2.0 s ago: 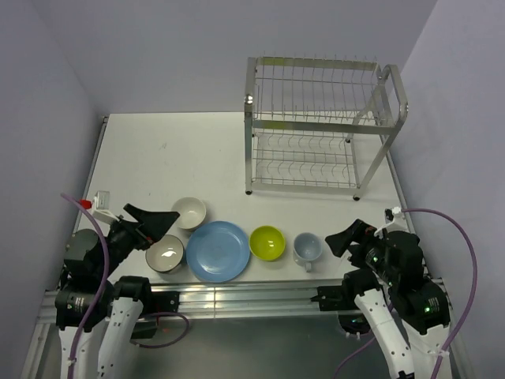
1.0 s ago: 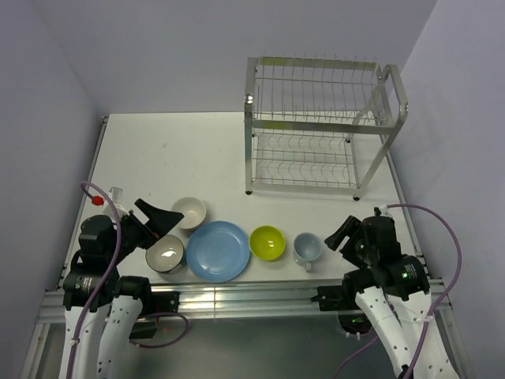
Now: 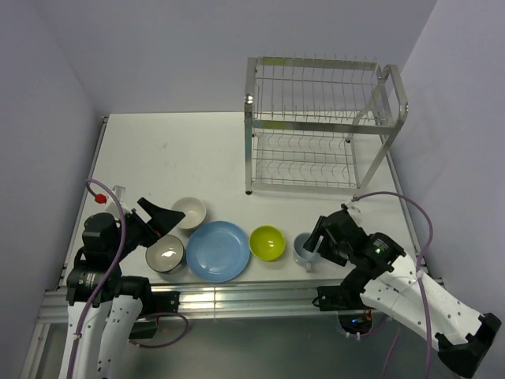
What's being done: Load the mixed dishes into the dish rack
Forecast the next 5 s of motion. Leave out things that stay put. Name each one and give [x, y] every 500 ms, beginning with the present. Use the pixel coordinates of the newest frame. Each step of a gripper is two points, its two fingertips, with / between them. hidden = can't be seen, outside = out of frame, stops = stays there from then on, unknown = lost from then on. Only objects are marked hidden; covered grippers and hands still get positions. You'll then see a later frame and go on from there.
robot's left gripper: [168, 224]/[182, 213] [169, 225]/[183, 213] [172, 225]/[186, 214] [174, 225]/[188, 215] [178, 224]/[191, 214] [199, 222]/[215, 216] [250, 234]/[273, 234] [272, 234]/[294, 235] [279, 240]/[299, 242] [286, 242]/[299, 244] [296, 244]/[298, 244]
robot's right gripper: [305, 246]/[325, 255] [305, 247]/[324, 256] [303, 246]/[323, 255] [305, 245]/[322, 253] [304, 244]/[322, 252] [311, 229]/[331, 239] [321, 230]/[342, 241] [327, 231]/[347, 243] [330, 232]/[349, 244] stops

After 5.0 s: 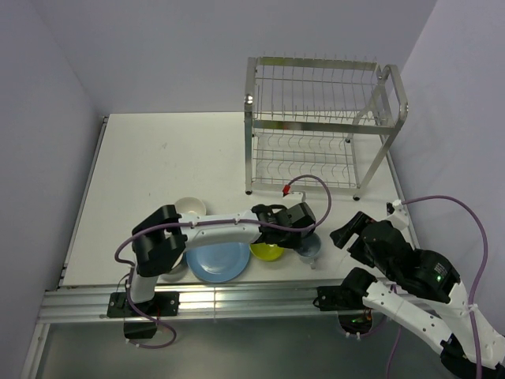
pale blue footed mug: [308, 248] [296, 249] [269, 232] [255, 222] [257, 219] [262, 220] [265, 221] [266, 220] [267, 219] [270, 217] [272, 202]
robot's left gripper: [296, 244]/[298, 244] [285, 244]/[287, 245] [252, 214]/[253, 215] [244, 216]/[244, 217] [245, 211]/[246, 212] [252, 213]/[253, 213] [255, 213]/[256, 214] [255, 211]/[256, 212] [255, 213]/[258, 218] [239, 214]/[245, 218] [221, 223]/[235, 219]
robot's right gripper: [332, 233]/[352, 245] [327, 235]/[346, 246] [297, 242]/[308, 247] [282, 243]/[281, 243] [277, 238]/[273, 239] [275, 237]/[271, 238] [267, 237]/[264, 238] [263, 237]/[262, 237] [264, 236]/[264, 237] [267, 233]/[267, 233] [269, 218]/[270, 218]

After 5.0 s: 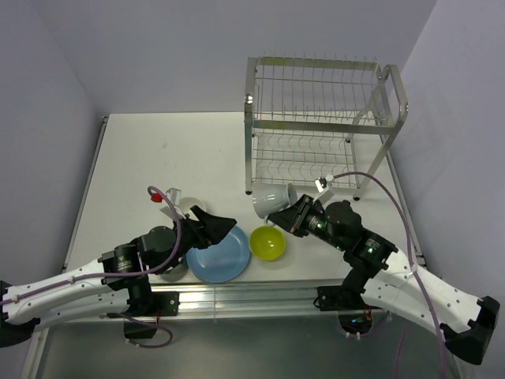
pale blue footed mug: [272, 201] [284, 181] [279, 164] [274, 149] [280, 144] [286, 140] [290, 137] [294, 135] stops
robot's left gripper: [221, 223]/[235, 219] [216, 222]/[232, 218] [204, 220]/[219, 216] [199, 222]/[214, 219] [199, 225]/[215, 222] [200, 225]/[216, 223] [203, 227]/[219, 225] [208, 229]/[224, 227] stops
robot's right gripper: [270, 215]/[272, 216] [280, 192]/[282, 194] [271, 160]/[273, 162] [270, 157]/[271, 158] [276, 144]/[278, 145] [284, 149]/[286, 150] [293, 150]/[295, 150] [297, 145]/[299, 145] [296, 143]/[301, 144] [290, 143]/[306, 146] [285, 155]/[299, 160]

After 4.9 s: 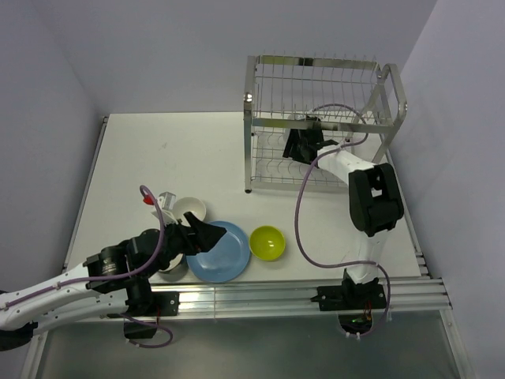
lime green bowl: [267, 243] [267, 243] [267, 243] [267, 243] [267, 243] [267, 243] [268, 243] [272, 243] [273, 243] [274, 241] [273, 228]
robot's left gripper: [209, 230]/[225, 228] [208, 235]/[226, 231] [218, 242]/[239, 238] [234, 244]/[255, 241] [243, 244]/[262, 242] [246, 243]/[261, 242] [250, 243]/[261, 242] [254, 243]/[260, 243] [256, 242]/[258, 242] [259, 240]/[260, 240] [258, 227]/[259, 227]
robot's right gripper: [286, 154]/[301, 158] [284, 164]/[296, 171] [285, 186]/[295, 192] [287, 216]/[295, 218] [300, 228]/[310, 230] [303, 232]/[313, 234] [306, 231]/[316, 234] [311, 230]/[321, 232] [309, 230]/[320, 231] [308, 230]/[319, 230] [298, 233]/[309, 230]

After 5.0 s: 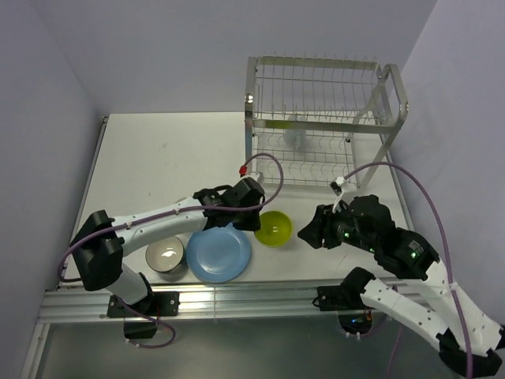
lime green bowl: [273, 228] [262, 247] [261, 264] [257, 276] [257, 279] [257, 282] [254, 283] [248, 284] [255, 287] [260, 245] [265, 209]
robot's left gripper: [258, 226]/[259, 227] [251, 243]/[252, 244] [253, 256]/[254, 256] [250, 265]/[250, 266] [250, 271]/[251, 271] [247, 274]/[248, 274] [239, 274]/[247, 279] [230, 257]/[247, 263] [203, 218]/[223, 217] [191, 221]/[210, 219] [189, 225]/[208, 222]
robot's right gripper: [298, 233]/[309, 230] [277, 249]/[287, 240] [263, 266]/[268, 257] [261, 286]/[265, 276] [254, 298]/[258, 286] [247, 301]/[247, 299] [243, 302]/[243, 302] [240, 302]/[240, 302] [253, 304]/[253, 304] [251, 244]/[251, 244] [264, 203]/[264, 203]

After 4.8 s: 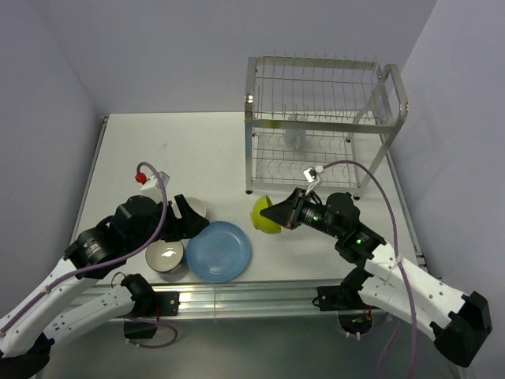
lime green bowl: [266, 215] [264, 196] [263, 181] [262, 167] [265, 157] [271, 150] [264, 151] [262, 150] [261, 150] [261, 151] [261, 154]
robot's left gripper: [190, 224]/[208, 221] [187, 225]/[205, 223] [184, 228]/[202, 225] [179, 231]/[198, 227] [176, 230]/[195, 225] [179, 229]/[197, 224] [182, 228]/[199, 224] [186, 229]/[203, 225] stops
robot's right gripper: [261, 211]/[261, 211] [266, 187]/[266, 187] [268, 170]/[268, 170] [267, 155]/[267, 155] [271, 140]/[271, 140] [274, 139]/[274, 139] [265, 140]/[265, 140] [263, 139]/[263, 139] [263, 140]/[263, 140] [263, 141]/[263, 141] [262, 147]/[264, 152]

